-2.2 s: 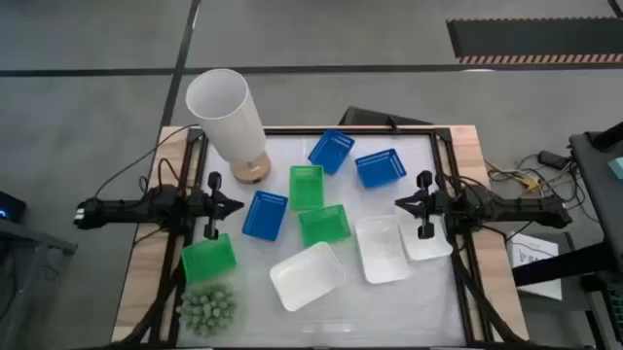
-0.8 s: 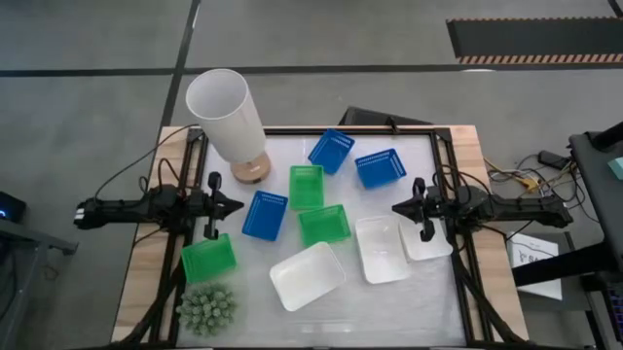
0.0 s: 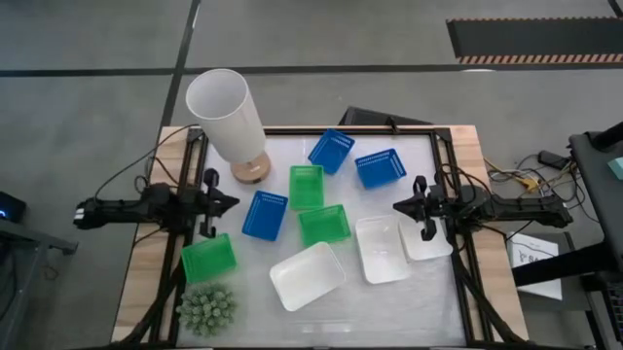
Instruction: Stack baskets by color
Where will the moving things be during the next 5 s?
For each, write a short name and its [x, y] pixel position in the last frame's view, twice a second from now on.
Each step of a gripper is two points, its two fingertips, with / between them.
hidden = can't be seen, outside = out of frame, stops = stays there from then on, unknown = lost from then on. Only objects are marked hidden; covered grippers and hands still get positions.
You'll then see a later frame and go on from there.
robot's left gripper: [239, 201]/[239, 201] [211, 187]/[211, 187] [214, 168]/[214, 168] [195, 155]/[195, 155] [199, 156]/[199, 156] [210, 159]/[210, 159] [214, 160]/[214, 160] [217, 163]/[217, 163] [216, 163]/[216, 163] [222, 169]/[222, 169] [228, 170]/[228, 170]
robot's right gripper: [389, 210]/[389, 209] [389, 197]/[389, 197] [383, 182]/[383, 182] [369, 171]/[369, 171] [341, 182]/[341, 181] [317, 188]/[317, 187] [309, 195]/[309, 195] [310, 188]/[309, 186] [312, 194]/[308, 183] [310, 199]/[305, 189] [310, 201]/[305, 192]

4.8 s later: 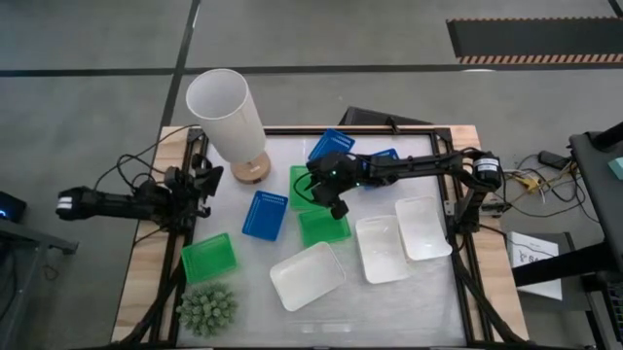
green plastic basket: [307, 187] [307, 187] [307, 187] [308, 188] [311, 188] [307, 177] [311, 179] [322, 202] [324, 213] [320, 212] [320, 207]
robot's right gripper: [309, 200]/[304, 190] [311, 204]/[306, 195] [312, 200]/[306, 191] [325, 198]/[316, 191] [323, 192]/[319, 189] [315, 188]/[315, 188] [314, 194]/[314, 194] [324, 221]/[324, 221] [325, 230]/[325, 230] [319, 231]/[319, 231] [319, 223]/[319, 223]

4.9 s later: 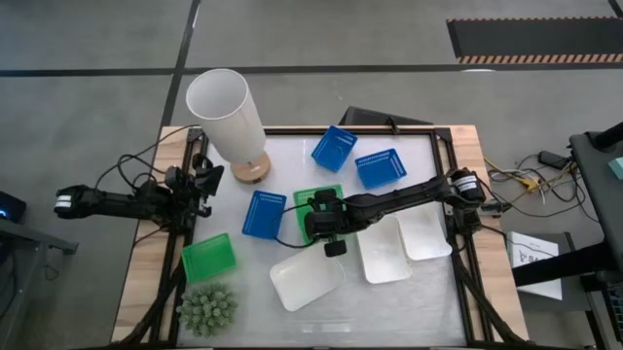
green plastic basket: [319, 205] [322, 216] [323, 221] [324, 224] [324, 224] [323, 220] [321, 213] stops
green plastic basket: [324, 226] [324, 226] [324, 226] [324, 226] [324, 226] [323, 222] [321, 215] stops
robot's left gripper: [228, 170]/[228, 170] [228, 170]/[228, 170] [228, 170]/[228, 170] [228, 170]/[228, 170] [228, 170]/[228, 170] [228, 170]/[228, 170] [228, 170]/[228, 170] [242, 174]/[242, 174] [264, 187]/[264, 187] [291, 203]/[291, 203] [281, 231]/[281, 231]
robot's right gripper: [319, 223]/[319, 223] [324, 234]/[324, 234] [323, 236]/[322, 232] [327, 233]/[325, 226] [318, 216]/[318, 216] [315, 213]/[315, 213] [316, 198]/[316, 198] [325, 200]/[325, 200] [343, 197]/[343, 197] [357, 193]/[357, 193] [358, 193]/[358, 193]

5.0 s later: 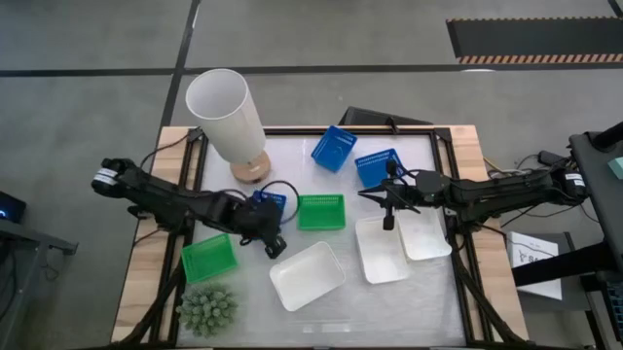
blue plastic basket: [264, 215] [264, 215] [264, 215] [267, 212] [268, 209] [300, 190] [326, 156] [333, 146] stops
robot's left gripper: [281, 231]/[281, 231] [279, 231]/[279, 231] [274, 223]/[281, 229] [278, 225]/[284, 229] [279, 226]/[279, 226] [302, 211]/[302, 211] [332, 169]/[332, 169] [340, 162]/[340, 162] [340, 157]/[340, 157] [336, 150]/[340, 155] [340, 159]/[343, 165]

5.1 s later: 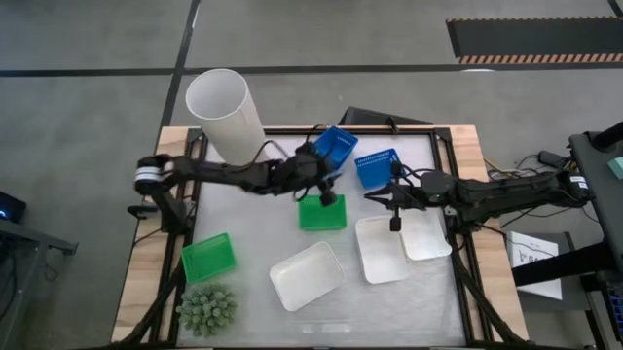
robot's left gripper: [338, 167]/[341, 174] [302, 216]/[301, 225] [285, 209]/[285, 219] stops
robot's right gripper: [364, 196]/[364, 196] [352, 186]/[352, 186] [336, 164]/[336, 164] [337, 161]/[339, 150] [327, 161]/[329, 151] [328, 155]/[328, 155] [330, 149]/[330, 149] [332, 156]/[332, 155] [332, 159]/[333, 152] [345, 178]/[347, 173] [364, 214]/[366, 206]

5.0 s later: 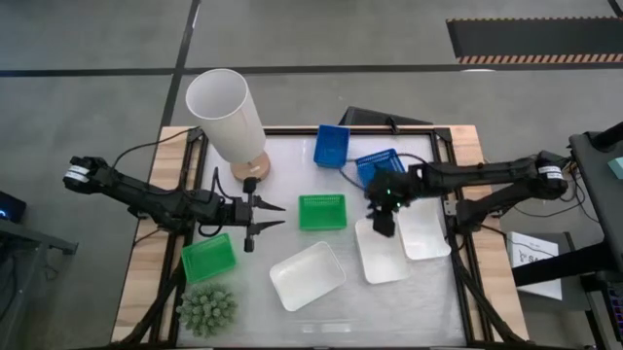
white plastic basket: [383, 249] [383, 249] [383, 249] [383, 249] [383, 249] [372, 248] [377, 239] [399, 222] [421, 215] [425, 220] [422, 224]
robot's right gripper: [366, 217]/[367, 209] [372, 244]/[373, 237] [376, 284]/[377, 276] [378, 294]/[379, 286] [373, 287]/[373, 279] [369, 285]/[369, 285] [377, 276]/[377, 276] [380, 256]/[380, 256] [418, 248]/[418, 248] [418, 255]/[418, 255] [407, 254]/[409, 248]

